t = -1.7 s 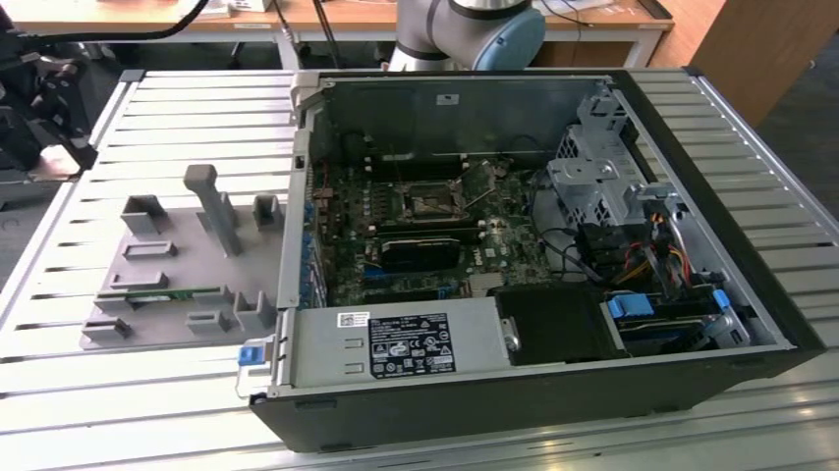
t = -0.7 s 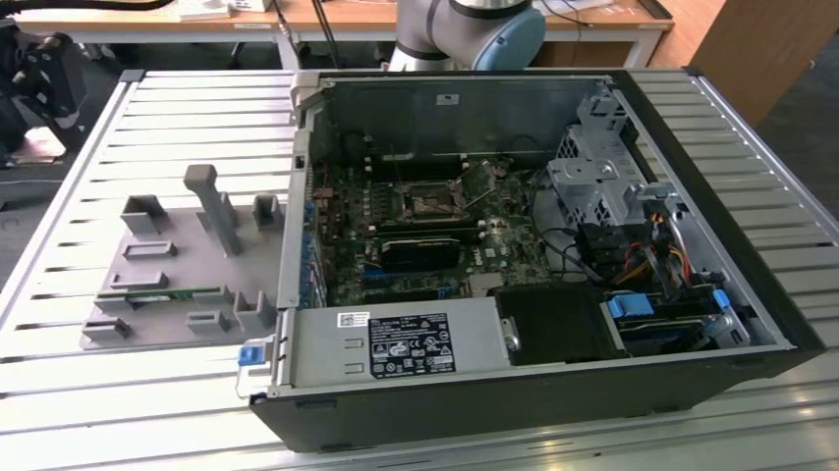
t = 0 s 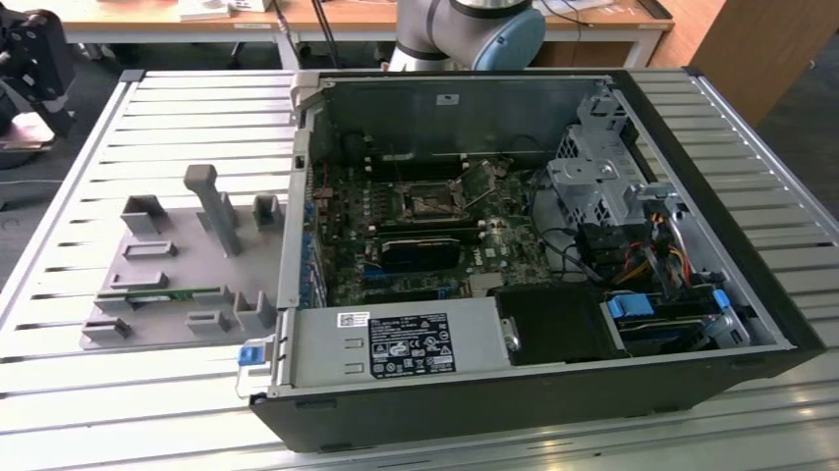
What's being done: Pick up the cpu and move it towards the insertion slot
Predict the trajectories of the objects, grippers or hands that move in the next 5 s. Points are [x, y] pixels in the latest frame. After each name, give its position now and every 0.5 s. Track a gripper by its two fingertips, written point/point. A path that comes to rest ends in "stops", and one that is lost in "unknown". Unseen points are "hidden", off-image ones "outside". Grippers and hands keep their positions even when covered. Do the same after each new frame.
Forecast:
square silver CPU: [26, 131] [25, 130] [30, 130] [38, 130] [50, 129] [62, 128] [75, 127] [84, 127] [94, 126] [104, 126] [110, 125]
black two-finger gripper: [0, 135]/[62, 128] [0, 134]/[61, 127] [3, 133]/[65, 127] [9, 132]/[73, 127] [21, 131]/[85, 126] [33, 130]/[97, 126] [46, 129]/[110, 126] [55, 128]/[119, 126] [65, 128]/[128, 125] [75, 128]/[137, 124] [81, 128]/[143, 124]

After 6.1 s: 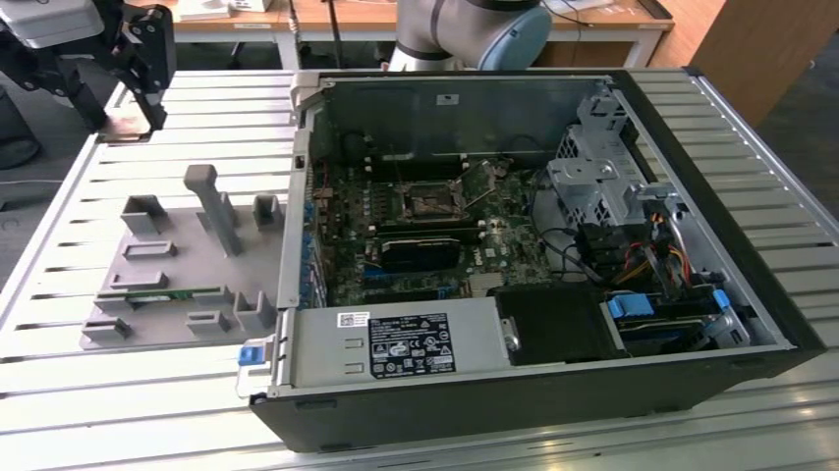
square silver CPU: [123, 124] [129, 124] [135, 124] [143, 124] [153, 124] [164, 123] [173, 123] [182, 123] [191, 123] [199, 122] [206, 122]
black two-finger gripper: [96, 127]/[156, 124] [102, 127]/[162, 124] [108, 127]/[168, 123] [116, 127]/[175, 123] [126, 127]/[184, 123] [136, 126]/[194, 123] [146, 126]/[203, 123] [155, 126]/[212, 122] [164, 126]/[220, 122] [171, 125]/[228, 122] [178, 124]/[236, 122]

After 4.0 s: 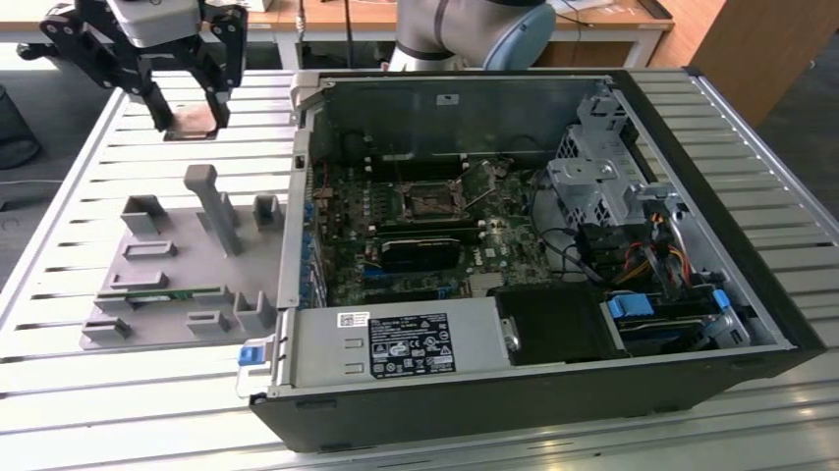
square silver CPU: [191, 123] [199, 122] [206, 122] [214, 122] [220, 122] [226, 121] [232, 120] [239, 120] [246, 120] [253, 120] [260, 120]
black two-finger gripper: [164, 126]/[220, 122] [171, 125]/[228, 122] [178, 124]/[236, 122] [186, 124]/[243, 122] [193, 124]/[249, 122] [199, 124]/[255, 121] [206, 124]/[261, 120] [212, 123]/[267, 120] [219, 123]/[274, 120] [226, 123]/[281, 120] [233, 123]/[288, 120]

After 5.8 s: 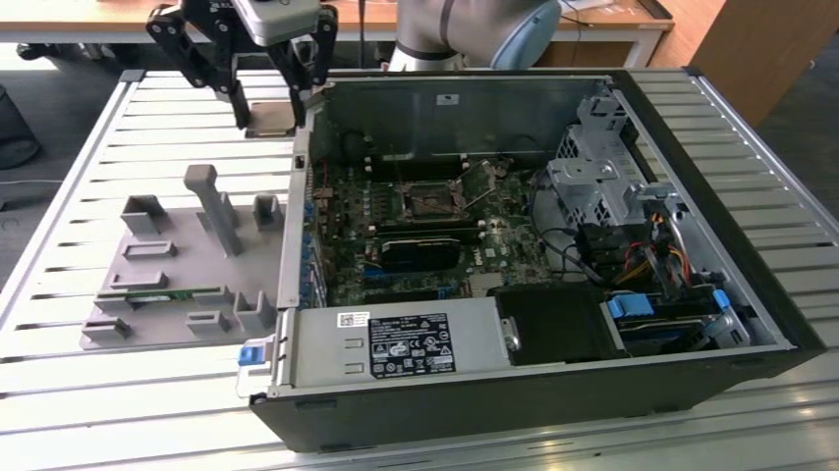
square silver CPU: [270, 119] [278, 119] [286, 118] [294, 117] [301, 117] [309, 115] [316, 114] [323, 113] [330, 111] [338, 110] [345, 109]
black two-finger gripper: [244, 123]/[299, 120] [250, 123]/[305, 119] [258, 122]/[314, 119] [267, 121]/[322, 119] [275, 121]/[329, 118] [282, 119]/[336, 117] [289, 118]/[343, 115] [296, 117]/[351, 114] [303, 115]/[358, 113] [311, 113]/[365, 111] [319, 112]/[373, 110]

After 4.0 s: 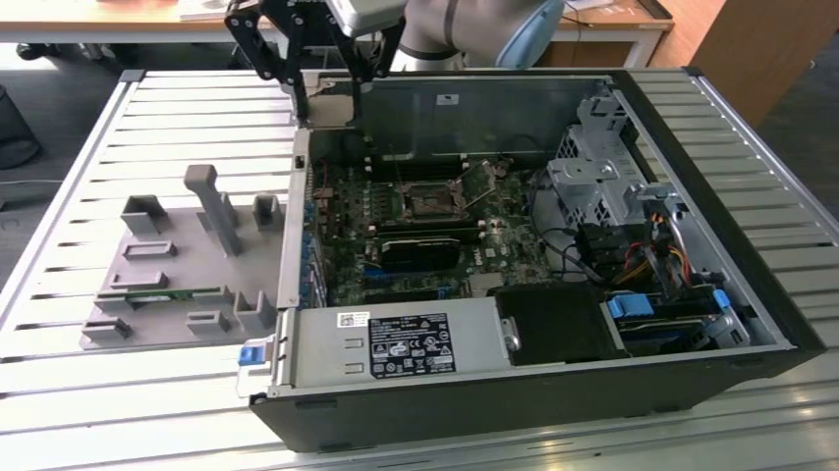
square silver CPU: [330, 111] [338, 110] [345, 109] [353, 107] [361, 106] [368, 104] [375, 102] [383, 99] [388, 95] [393, 90] [399, 87]
black two-finger gripper: [303, 115]/[358, 113] [311, 113]/[365, 111] [319, 112]/[373, 110] [326, 110]/[381, 109] [334, 109]/[388, 107] [342, 106]/[395, 105] [349, 104]/[402, 103] [357, 102]/[409, 101] [362, 97]/[414, 96] [367, 93]/[418, 92] [374, 90]/[424, 89]

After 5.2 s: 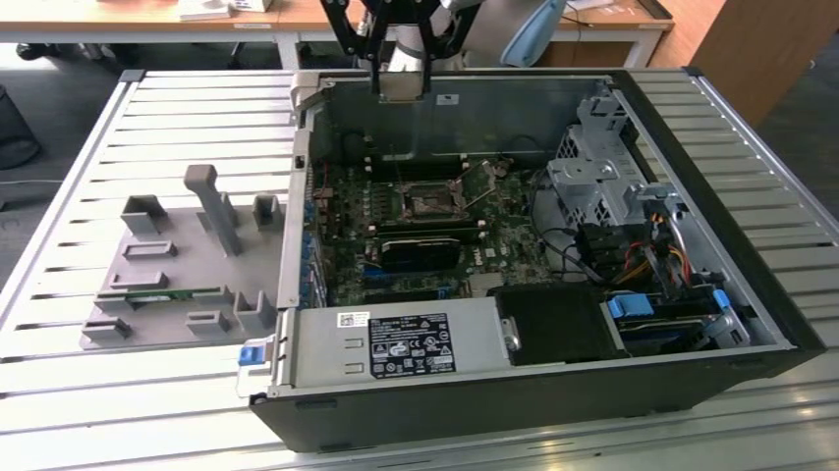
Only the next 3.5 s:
square silver CPU: [401, 86] [407, 84] [413, 82] [420, 80] [426, 79] [432, 77] [437, 75] [442, 74]
black two-finger gripper: [376, 89]/[426, 88] [382, 87]/[431, 85] [389, 85]/[438, 83] [396, 83]/[445, 82] [401, 81]/[451, 80] [407, 80]/[456, 79] [413, 78]/[462, 77] [418, 76]/[467, 76]

